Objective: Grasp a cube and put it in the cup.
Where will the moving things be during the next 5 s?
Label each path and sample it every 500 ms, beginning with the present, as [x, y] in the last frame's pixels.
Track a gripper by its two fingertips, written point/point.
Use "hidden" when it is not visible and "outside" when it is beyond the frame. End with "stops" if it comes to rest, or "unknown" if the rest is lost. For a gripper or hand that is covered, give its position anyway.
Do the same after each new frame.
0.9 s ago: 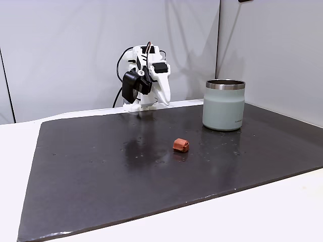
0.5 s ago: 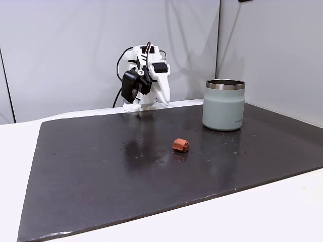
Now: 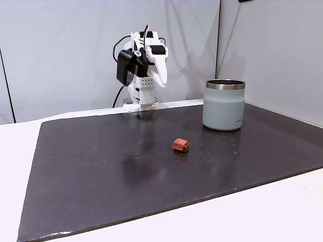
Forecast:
gripper: [164, 89]/[164, 89] [164, 65]/[164, 65] [157, 61]/[157, 61] [165, 79]/[165, 79] [168, 85]/[168, 85] [169, 106]/[169, 106] [182, 112]/[182, 112] [181, 117]/[191, 115] [175, 127]/[197, 125] [171, 147]/[191, 149] [178, 155]/[195, 157]

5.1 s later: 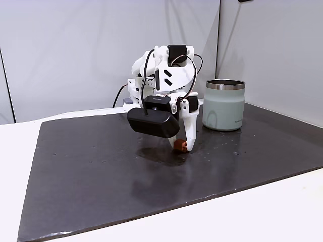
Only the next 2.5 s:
red cube: [181, 146] [181, 142] [187, 94] [188, 53] [208, 56] [229, 69]
gripper: [178, 155]/[189, 156] [178, 150]/[184, 151] [187, 104]/[192, 103] [181, 59]/[186, 56] [208, 63]/[213, 61] [227, 73]/[232, 72]

